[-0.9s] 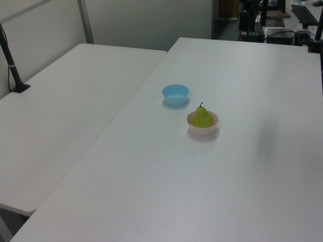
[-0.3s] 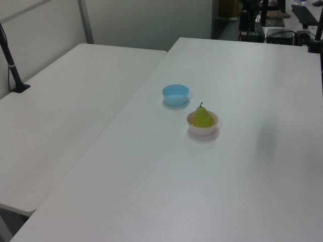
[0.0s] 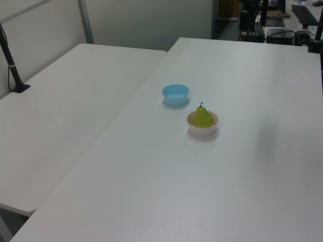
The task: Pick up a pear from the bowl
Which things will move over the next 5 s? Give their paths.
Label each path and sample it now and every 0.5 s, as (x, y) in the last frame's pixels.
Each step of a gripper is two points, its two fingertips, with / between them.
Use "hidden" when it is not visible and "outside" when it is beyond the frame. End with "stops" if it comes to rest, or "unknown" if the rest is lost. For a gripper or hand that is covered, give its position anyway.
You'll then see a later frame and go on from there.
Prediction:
green pear: (203, 119) (203, 119) (203, 119) (203, 119) (203, 119) (203, 119) (203, 120) (202, 119) (202, 110) (205, 92) (210, 76)
gripper: (251, 30)/(245, 41) (250, 32)/(244, 42) (237, 45)/(232, 56) (218, 74)/(214, 86) (207, 98)/(204, 111) (203, 111)/(200, 125) (201, 117)/(199, 126) (201, 117)/(199, 126) (199, 108)/(197, 117) (203, 88)/(200, 97) (211, 70)/(207, 77)

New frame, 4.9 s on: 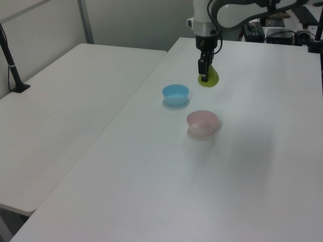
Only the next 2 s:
green pear: (208, 77) (213, 73) (215, 82) (217, 86) (218, 86)
gripper: (208, 73)/(204, 81) (214, 69)/(210, 76) (216, 78)/(212, 86) (218, 80)/(213, 89) (220, 64)/(214, 76)

